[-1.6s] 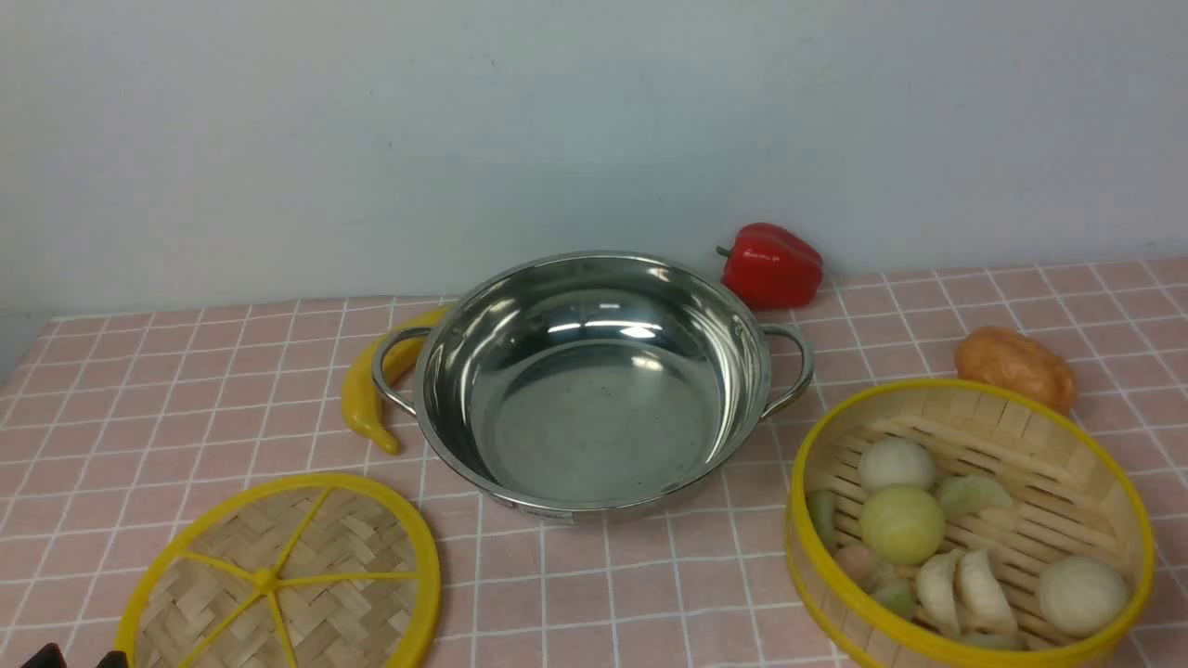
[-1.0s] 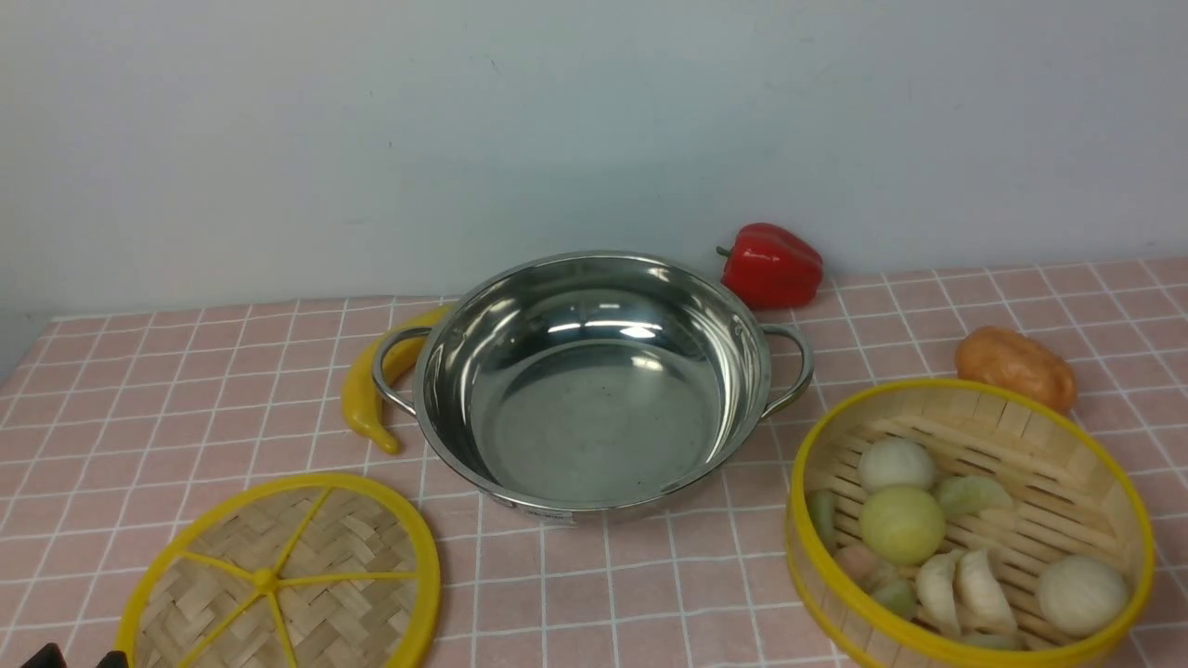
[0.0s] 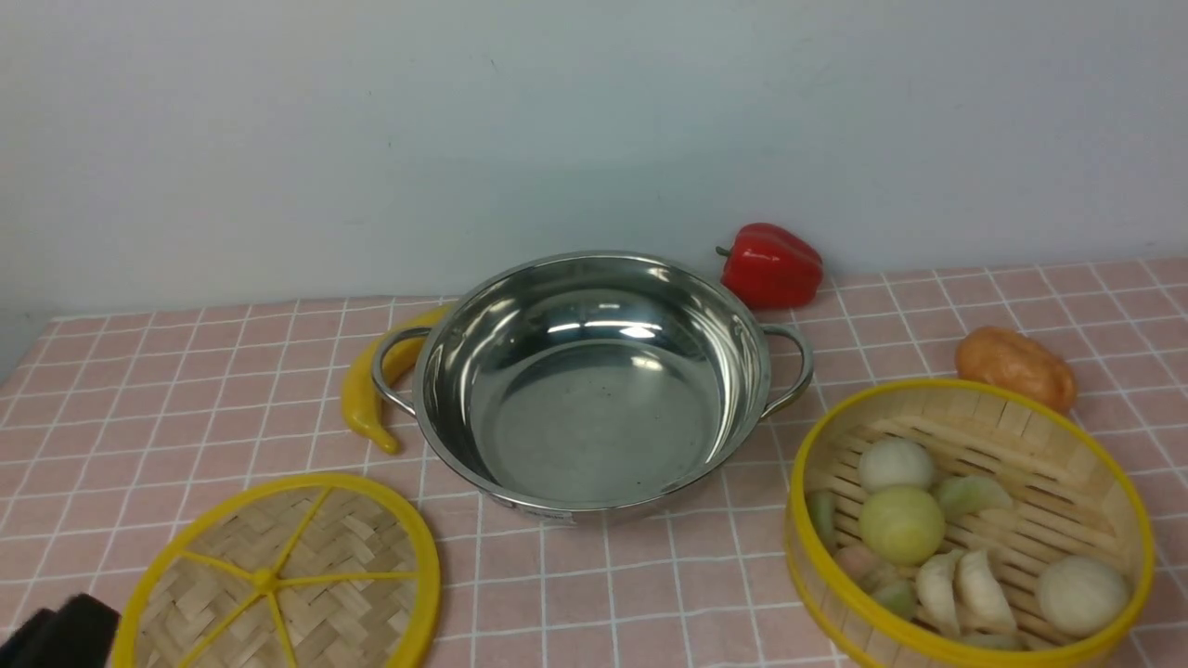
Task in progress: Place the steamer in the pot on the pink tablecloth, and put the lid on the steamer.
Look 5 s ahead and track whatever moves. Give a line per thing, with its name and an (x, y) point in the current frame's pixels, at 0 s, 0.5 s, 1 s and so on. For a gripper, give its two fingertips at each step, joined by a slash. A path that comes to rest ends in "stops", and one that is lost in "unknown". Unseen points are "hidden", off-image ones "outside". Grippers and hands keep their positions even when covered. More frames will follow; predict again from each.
yellow-rimmed bamboo steamer with dumplings: (969, 529) (969, 529) (969, 529) (969, 529) (969, 529) (969, 530) (971, 538) (941, 412) (709, 307) (584, 348) (592, 376)
robot's left gripper: (77, 629)/(110, 620) outside outside (68, 482)/(124, 474) (168, 598)/(216, 593) (175, 585)/(222, 583) stops
robot's right gripper: outside outside outside outside (1117, 456)/(1158, 457) (1108, 509)/(1148, 509) (1123, 542)/(1132, 542) outside (786, 231)/(793, 231) (714, 333)/(721, 332) (713, 349)/(720, 348)

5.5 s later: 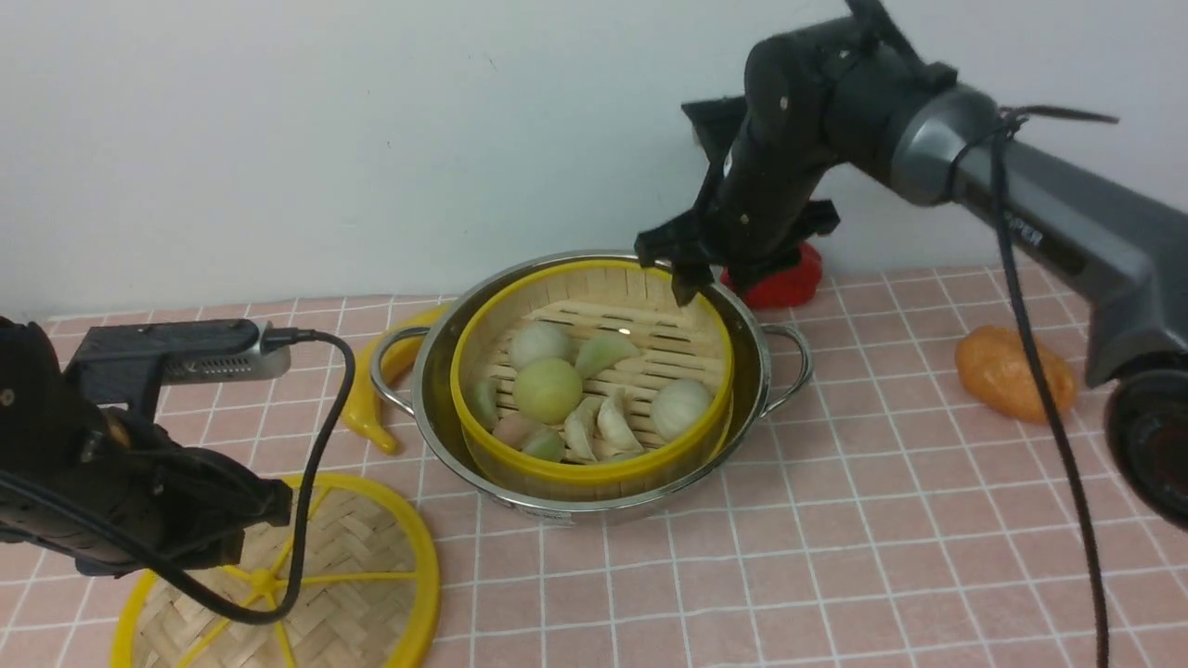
robot's left gripper: (189, 550)/(234, 548) (236, 552)/(277, 551) (262, 571)/(301, 569) (268, 576)/(290, 574) (260, 596)/(283, 595) (237, 632)/(283, 629) (242, 627)/(282, 624) (245, 624)/(286, 621) (253, 612)/(293, 609) (246, 614)/(288, 610) (249, 579)/(290, 575)
robot's right gripper: (682, 300)/(733, 293) outside outside outside outside outside outside outside outside stops

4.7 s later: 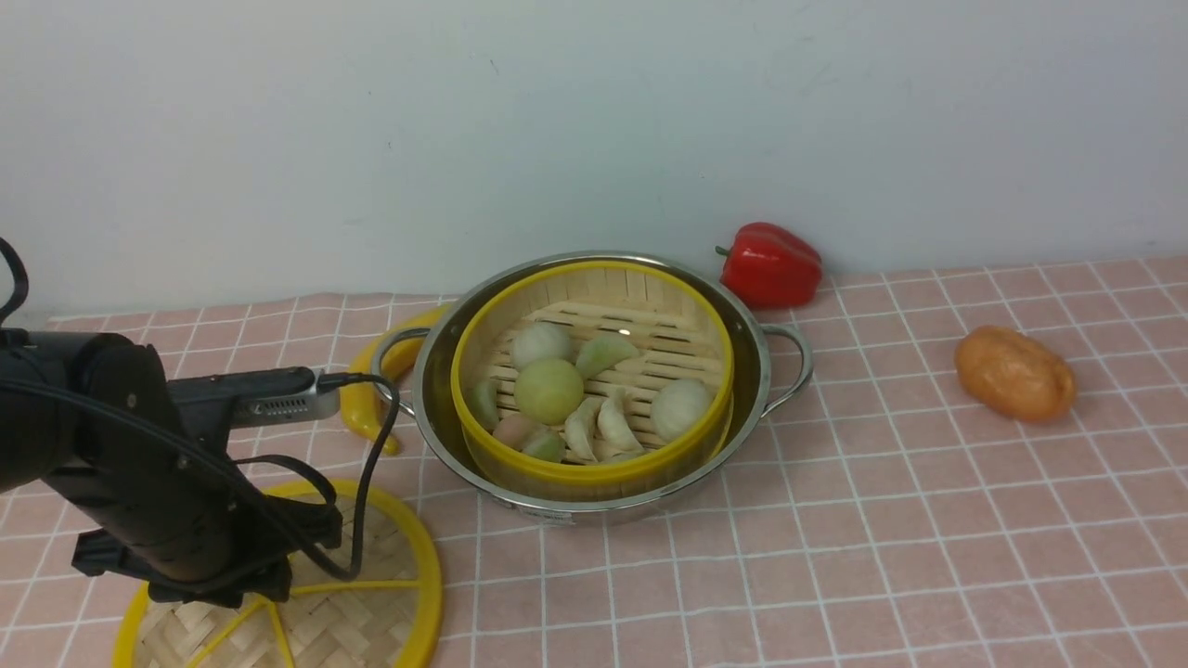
yellow-rimmed woven bamboo lid: (277, 601) (277, 601) (277, 601) (272, 599) (283, 562) (435, 422) (560, 314) (573, 336) (587, 358) stops
robot's left gripper: (245, 591)/(286, 587) (250, 574)/(291, 570) (252, 587)/(292, 584) (264, 588)/(286, 587) (222, 531)/(246, 531) (365, 298)/(388, 301) (553, 259)/(573, 263) (583, 290)/(602, 295) (577, 304)/(596, 309) (579, 313)/(597, 319) (552, 269)/(597, 285)

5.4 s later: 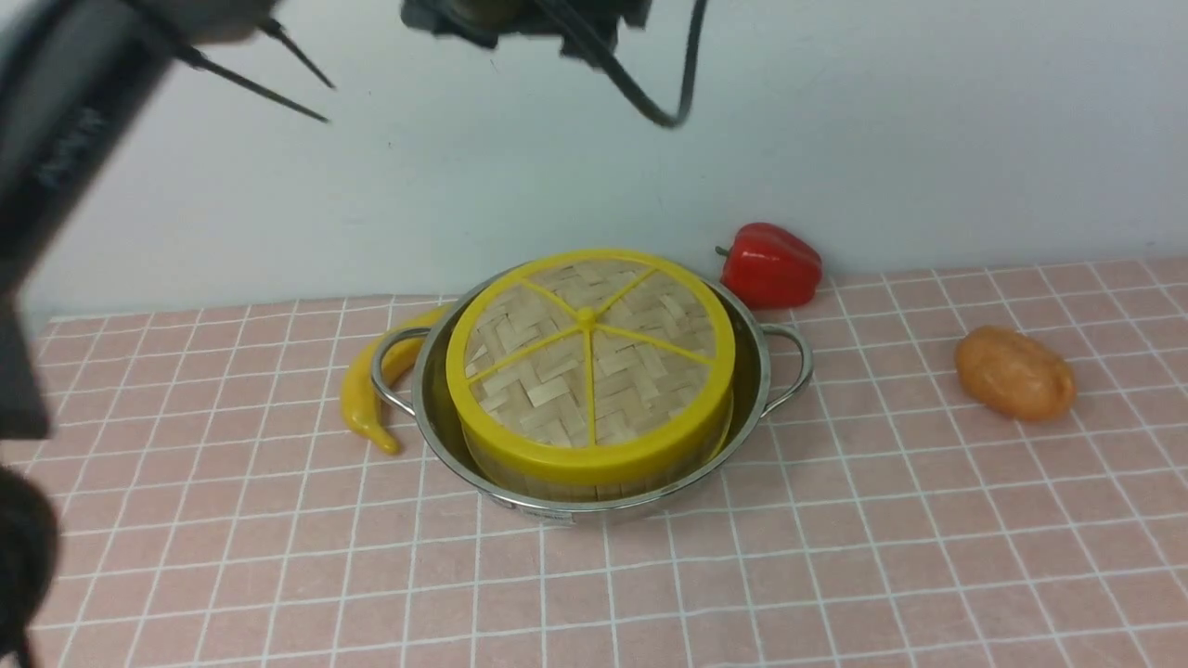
robot's left gripper: (498, 39)/(597, 59) outside (279, 413)/(279, 413) (303, 530)/(306, 532) outside/(11, 557) outside/(16, 646) outside/(20, 646) outside/(21, 646) stops

